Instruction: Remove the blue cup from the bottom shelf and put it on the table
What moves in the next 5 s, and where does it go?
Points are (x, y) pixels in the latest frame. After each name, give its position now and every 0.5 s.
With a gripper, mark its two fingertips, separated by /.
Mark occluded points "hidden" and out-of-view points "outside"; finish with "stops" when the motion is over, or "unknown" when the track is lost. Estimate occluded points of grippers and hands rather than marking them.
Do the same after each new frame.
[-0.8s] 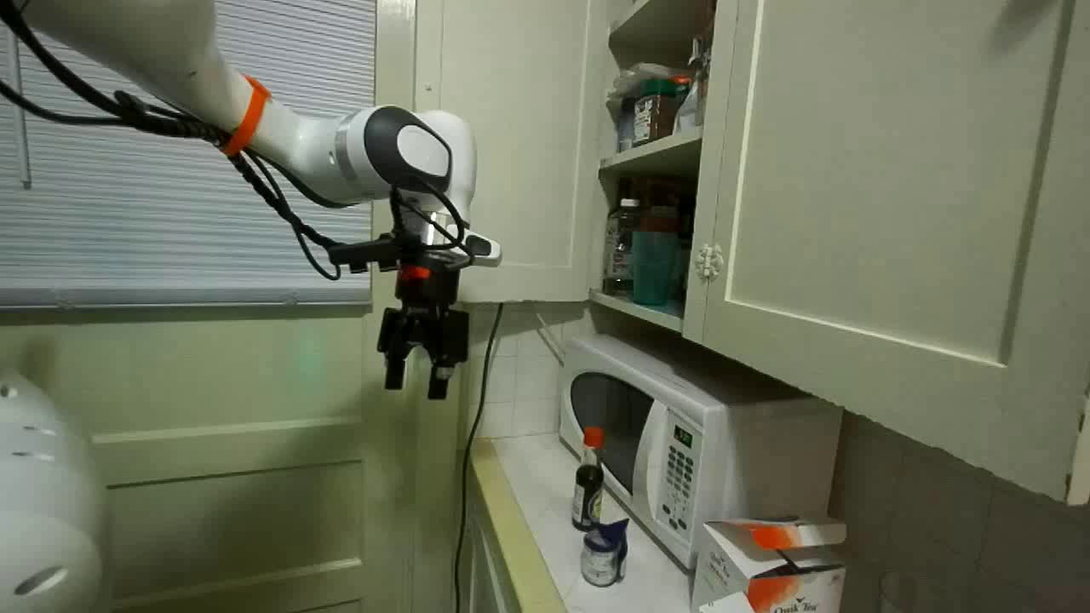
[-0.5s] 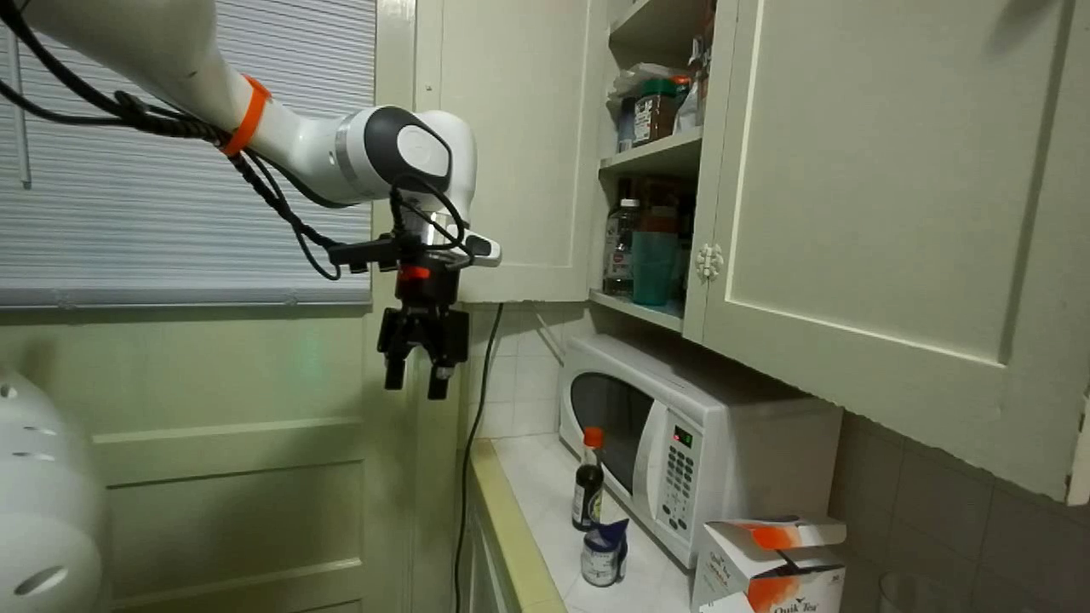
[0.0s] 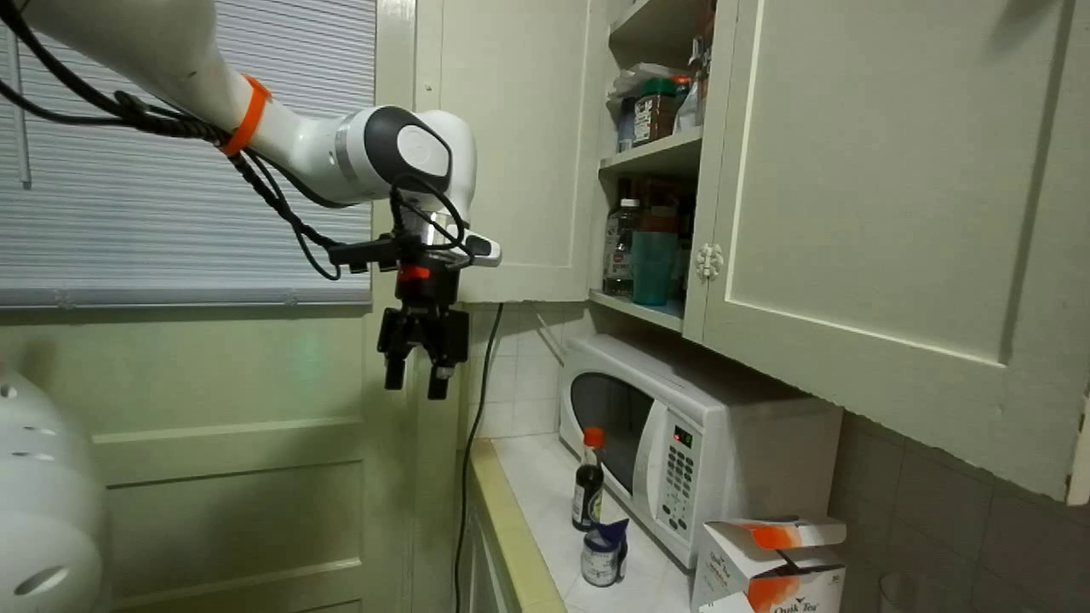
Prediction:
gripper: (438, 399)/(396, 390) (439, 397)/(399, 388) (486, 339)/(459, 324) (552, 274)/(538, 260) (555, 273)/(541, 259) (593, 261)/(589, 238) (630, 238)/(636, 208) (646, 248)/(658, 217) (650, 259)/(661, 233) (653, 257)/(656, 248) (636, 258)/(636, 257)

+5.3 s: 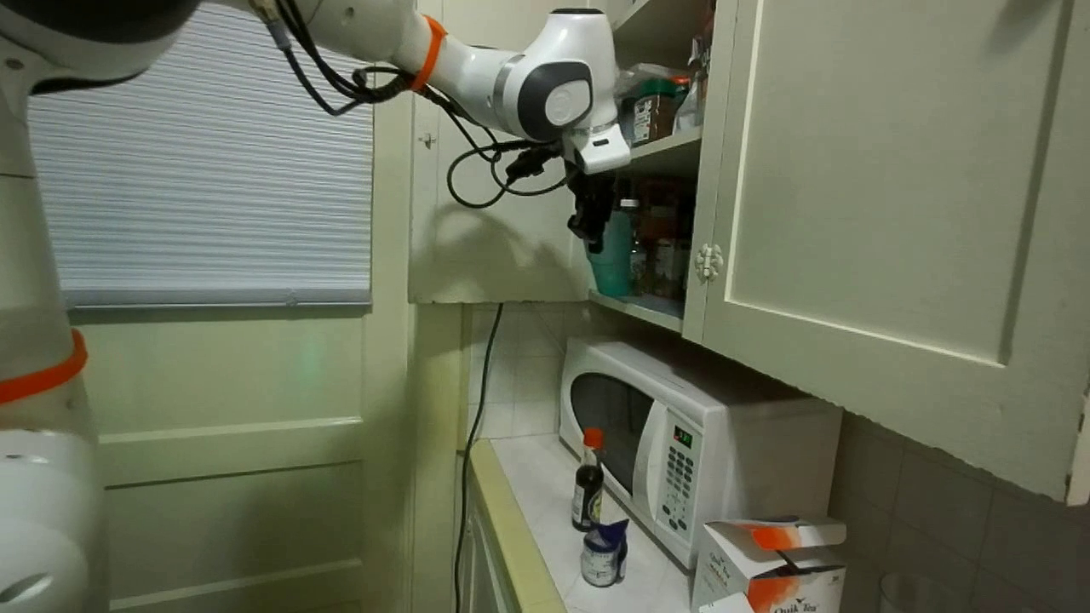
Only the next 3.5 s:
blue-green plastic cup: (608, 254) (537, 282) (534, 341) (541, 385) (538, 414) (535, 436) (533, 452) (544, 464)
gripper: (596, 253)/(597, 251) (516, 268)/(517, 267) (527, 336)/(527, 335) (548, 385)/(548, 383) (545, 402)/(545, 401) (533, 436)/(532, 434) (535, 445)/(535, 443) (537, 455)/(535, 448)

